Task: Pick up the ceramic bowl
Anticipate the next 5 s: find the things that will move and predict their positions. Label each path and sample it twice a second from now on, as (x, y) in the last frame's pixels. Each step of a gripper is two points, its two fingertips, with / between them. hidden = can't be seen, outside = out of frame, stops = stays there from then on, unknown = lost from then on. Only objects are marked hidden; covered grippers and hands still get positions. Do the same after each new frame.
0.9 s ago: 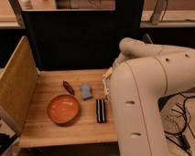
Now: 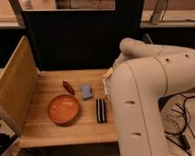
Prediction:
robot's right gripper: (107, 80)/(120, 81) (107, 80)/(120, 81) (107, 80)/(120, 81) (107, 80)/(120, 81) (104, 79)/(118, 79) (84, 83)/(98, 79) (78, 88)/(91, 84) (74, 93)/(87, 88) (66, 105)/(79, 98) (66, 106)/(78, 99) (66, 104)/(78, 97)

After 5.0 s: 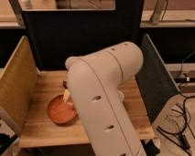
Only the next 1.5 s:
orange ceramic bowl: (63, 110) (61, 111) (59, 112) (57, 113)
robot's right gripper: (66, 104)/(78, 97) (70, 104)/(81, 98) (66, 109)/(75, 103) (69, 106)/(71, 106)

